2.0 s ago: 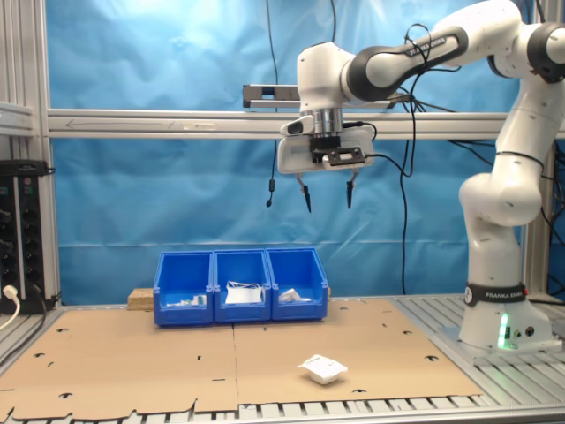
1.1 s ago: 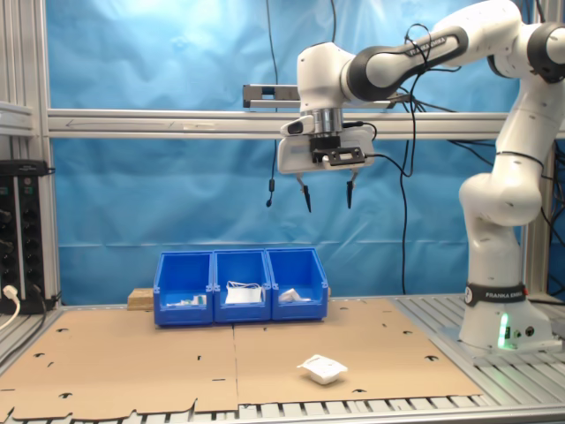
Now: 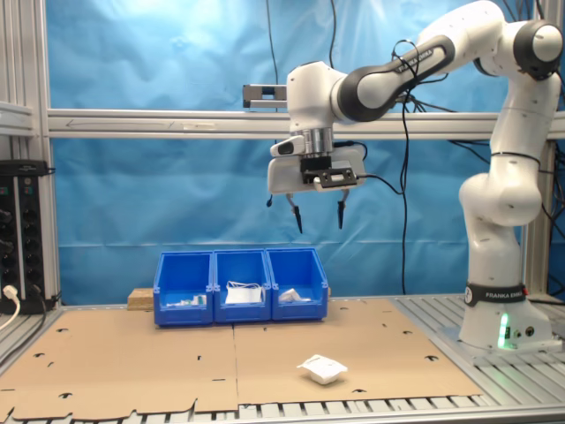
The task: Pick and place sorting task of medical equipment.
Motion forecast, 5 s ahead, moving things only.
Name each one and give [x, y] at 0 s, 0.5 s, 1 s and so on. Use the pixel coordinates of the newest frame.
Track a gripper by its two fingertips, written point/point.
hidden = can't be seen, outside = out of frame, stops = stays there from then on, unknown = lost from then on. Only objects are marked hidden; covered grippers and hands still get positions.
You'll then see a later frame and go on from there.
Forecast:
gripper: [302, 232]/[340, 228] [304, 266]/[341, 261] [311, 296]/[348, 292] [306, 322]/[343, 320] [309, 346]/[346, 342] [310, 357]/[346, 352] [306, 365]/[338, 358] [314, 368]/[341, 358] [317, 373]/[343, 362] [316, 376]/[341, 364] [312, 376]/[335, 364]

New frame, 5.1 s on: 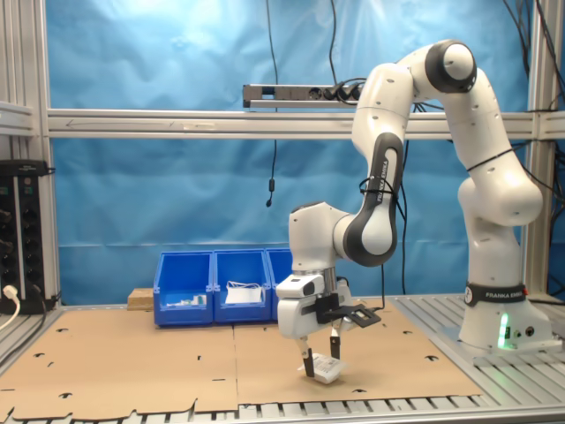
white medical blister pack: [324, 368] [324, 369] [324, 369] [324, 369] [322, 366] [315, 356] [288, 308] [272, 248] [284, 234] [294, 231] [294, 227]
gripper: [312, 376]/[336, 364] [314, 381]/[337, 369] [315, 385]/[339, 373] [315, 385]/[339, 373] [317, 384]/[337, 373] [321, 378]/[326, 375] [282, 324]/[286, 323] [267, 260]/[272, 261] [279, 246]/[284, 246] [291, 241]/[296, 241] [291, 234]/[295, 235]

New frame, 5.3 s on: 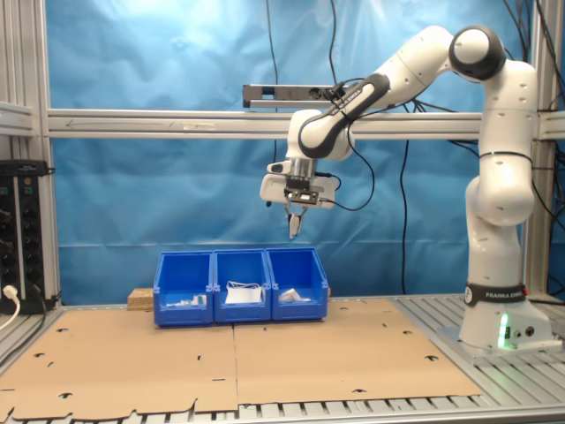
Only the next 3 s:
white medical blister pack: [294, 225] [296, 226] [297, 227] [296, 233] [298, 291] stops
gripper: [291, 234]/[296, 235] [293, 236]/[297, 237] [294, 236]/[298, 237] [294, 236]/[298, 237] [285, 235]/[307, 238] [274, 225]/[304, 229] [276, 204]/[310, 207]

